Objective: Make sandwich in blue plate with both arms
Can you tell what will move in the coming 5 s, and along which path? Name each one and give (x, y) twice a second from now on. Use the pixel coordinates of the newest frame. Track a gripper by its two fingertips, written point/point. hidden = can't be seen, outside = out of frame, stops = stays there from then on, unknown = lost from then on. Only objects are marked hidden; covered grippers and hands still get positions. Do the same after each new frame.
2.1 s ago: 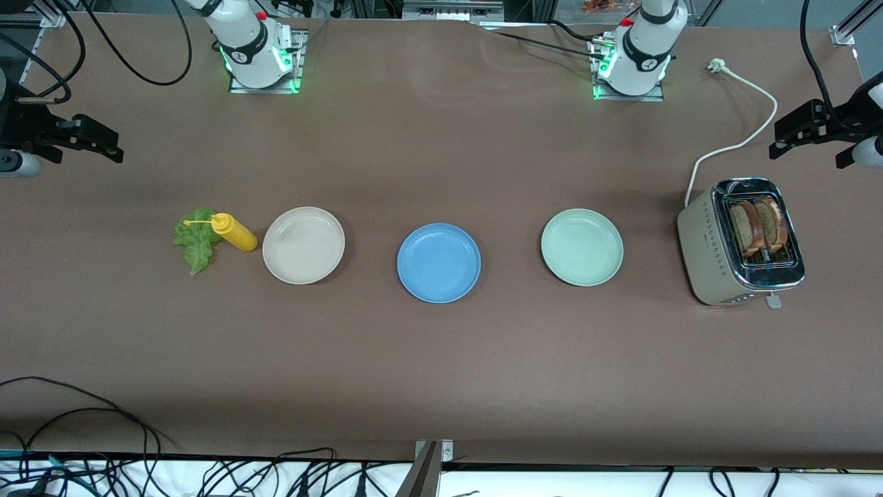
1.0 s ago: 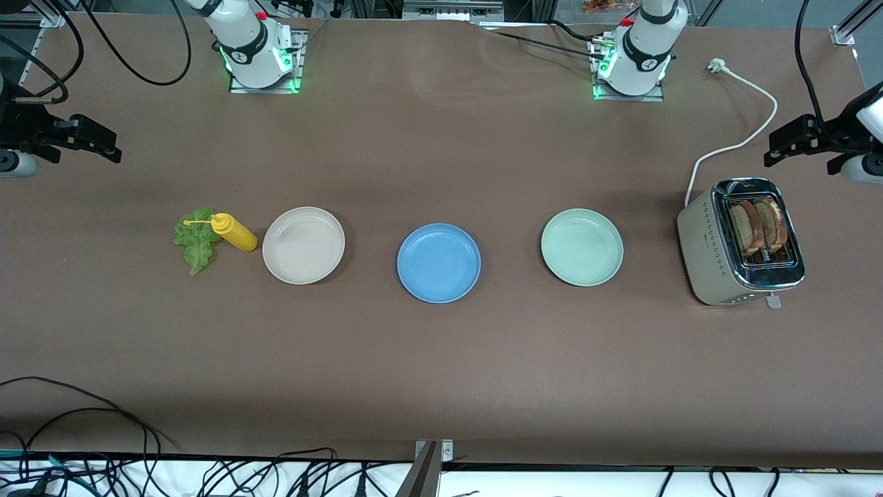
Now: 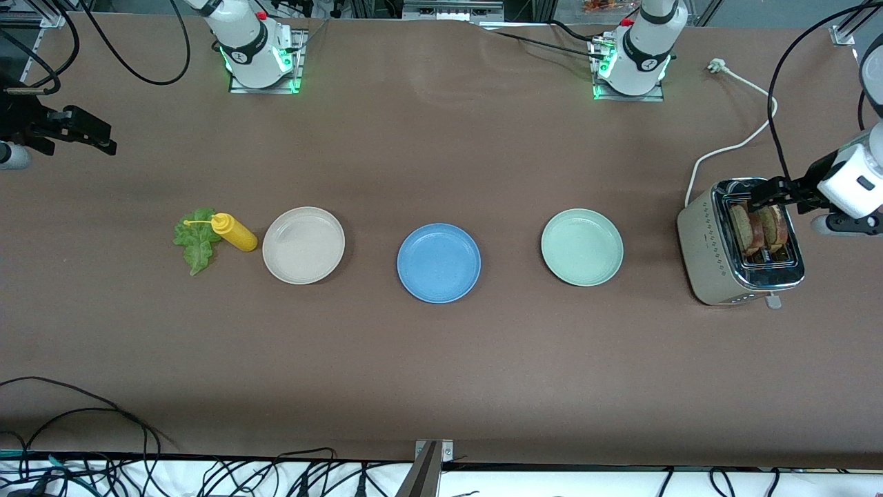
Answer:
toast slice: (745, 229) (745, 229) (745, 229) (745, 229) (746, 229) (751, 231) (764, 236) (766, 235) (707, 231) (618, 235) (529, 239)
robot's left gripper: (752, 207)/(798, 208) (731, 214)/(772, 215) (727, 219)/(764, 219) (730, 221)/(763, 221) (738, 223)/(753, 223) (748, 223)/(753, 223) (771, 227)/(775, 227) (782, 211)/(787, 211) (722, 207)/(727, 208) (628, 205)/(632, 206) (533, 205)/(537, 206)

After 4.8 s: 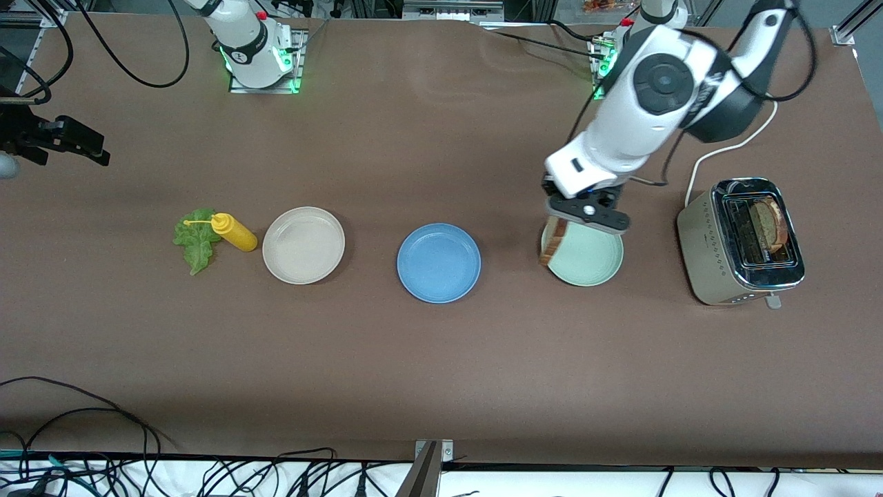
toast slice: (553, 239) (483, 240) (435, 248) (416, 245) (424, 254) (427, 258) (430, 261) (441, 264) stops
robot's left gripper: (560, 209)/(564, 210) (487, 212)/(491, 213) (440, 227)/(444, 228) (421, 232)/(424, 233) (431, 244)/(434, 245) (435, 247)/(438, 248) (436, 250)/(441, 251) (430, 249)/(455, 254) (469, 219)/(506, 230) (535, 212)/(579, 223) (611, 210)/(662, 215)
robot's right gripper: (47, 160)/(105, 161) (47, 160)/(104, 161) (45, 160)/(103, 161) (44, 160)/(102, 161) (43, 159)/(101, 161) (43, 159)/(101, 161) (43, 159)/(101, 161) (42, 159)/(100, 161) (41, 159)/(99, 161) (41, 167)/(99, 168) (44, 180)/(100, 178)

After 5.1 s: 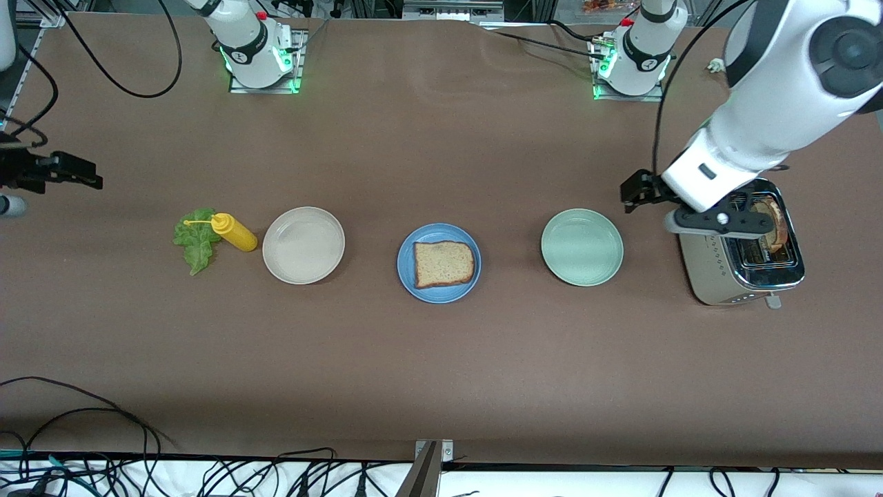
green lettuce leaf: (197, 239) (197, 239) (197, 239) (197, 239) (197, 238) (192, 235) (156, 206) (147, 187) (163, 182) (239, 199) (319, 228)
robot's left gripper: (627, 207)/(679, 212) (693, 188)/(751, 196) (731, 173)/(790, 184) (731, 174)/(790, 184) (735, 175)/(793, 184) (737, 175)/(796, 184) stops
robot's right gripper: (45, 187)/(98, 183) (83, 219)/(127, 210) (136, 235)/(166, 221) (168, 252)/(191, 236) (184, 251)/(193, 244) (184, 241)/(185, 240) (149, 207)/(149, 207) (122, 187)/(122, 186) (150, 191)/(151, 190) (226, 210)/(228, 210) (317, 240)/(319, 240)

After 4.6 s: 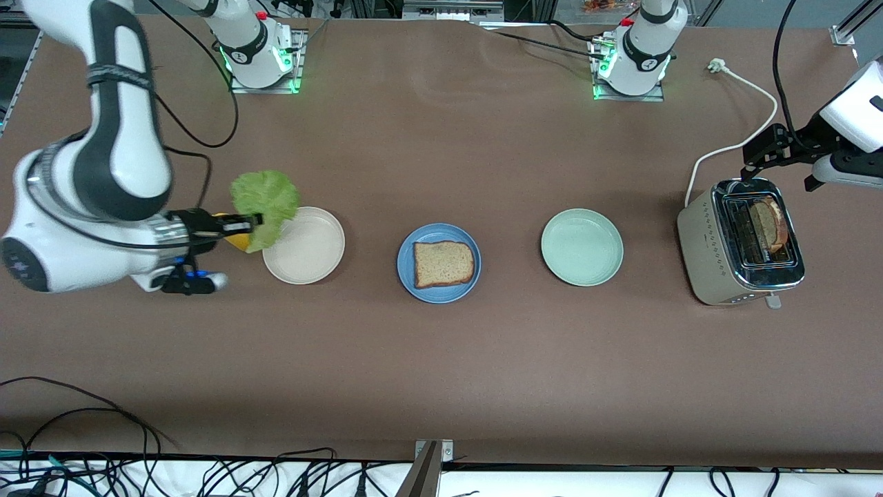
green lettuce leaf: (265, 206) (340, 236) (405, 256) (442, 257) stops
robot's left gripper: (745, 177)/(804, 185) (744, 178)/(803, 186) (745, 178)/(804, 186) (744, 178)/(803, 186) (743, 178)/(802, 186) (742, 178)/(801, 186) (742, 178)/(801, 186) (741, 178)/(800, 187) (741, 178)/(800, 187) (747, 181)/(806, 188) (763, 192)/(820, 196)
robot's right gripper: (253, 217)/(255, 217) (339, 249)/(341, 249) (401, 274)/(402, 274) (432, 263)/(434, 264) (413, 264)/(436, 275) (359, 263)/(397, 277) (267, 257)/(313, 260) (216, 242)/(266, 238) (150, 223)/(191, 208) (131, 220)/(160, 195) (153, 232)/(170, 199)

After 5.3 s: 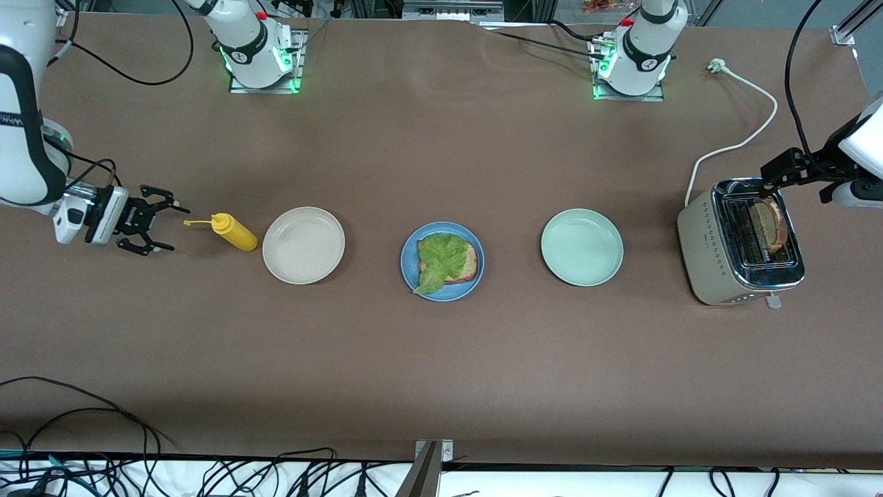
yellow mustard bottle: (233, 232) (233, 232) (233, 232) (232, 237) (231, 242) (229, 248) (231, 262) (255, 269) (314, 263) (333, 249) (354, 236)
robot's right gripper: (172, 247)/(187, 213) (205, 255)/(218, 221) (229, 258)/(240, 224) (238, 257)/(247, 230) (246, 250)/(250, 238) (239, 251)/(241, 245) (220, 256)/(222, 249) (243, 268)/(246, 261) (292, 263)/(296, 257) (311, 255)/(313, 249) (332, 239)/(333, 233)

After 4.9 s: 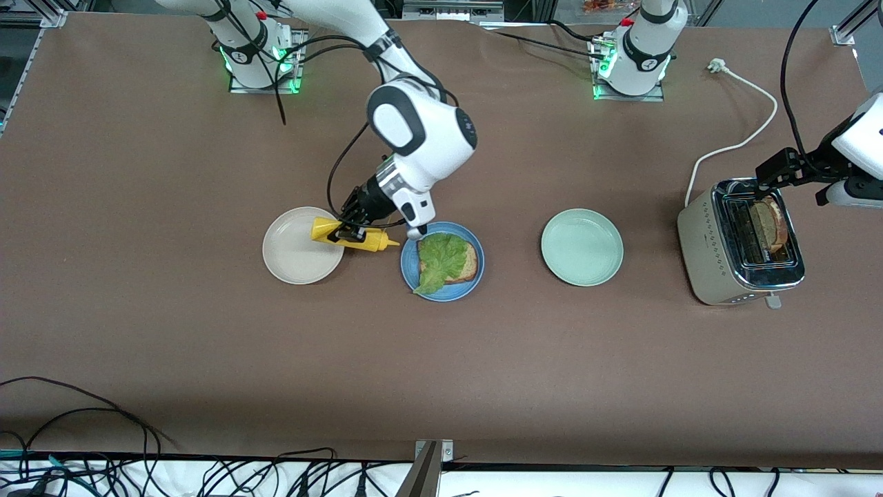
yellow mustard bottle: (352, 236) (368, 236) (378, 237) (367, 242) (340, 250) (314, 258) (298, 260) (281, 262) (250, 241) (226, 222) (231, 224)
robot's left gripper: (758, 195)/(815, 200) (757, 195)/(814, 200) (756, 196)/(813, 201) (754, 198)/(811, 204) (767, 205)/(822, 207) (771, 219)/(822, 219) (766, 226)/(812, 223) (761, 235)/(801, 231) (762, 234)/(787, 231) (777, 233)/(781, 233) (805, 235)/(810, 235)
robot's right gripper: (329, 241)/(330, 235) (348, 240)/(348, 234) (361, 240)/(360, 235) (350, 245)/(349, 240) (321, 249)/(323, 243) (294, 261)/(298, 254) (283, 266)/(286, 258) (265, 260)/(267, 253) (246, 241)/(246, 233) (235, 227)/(232, 221) (239, 228)/(236, 222)

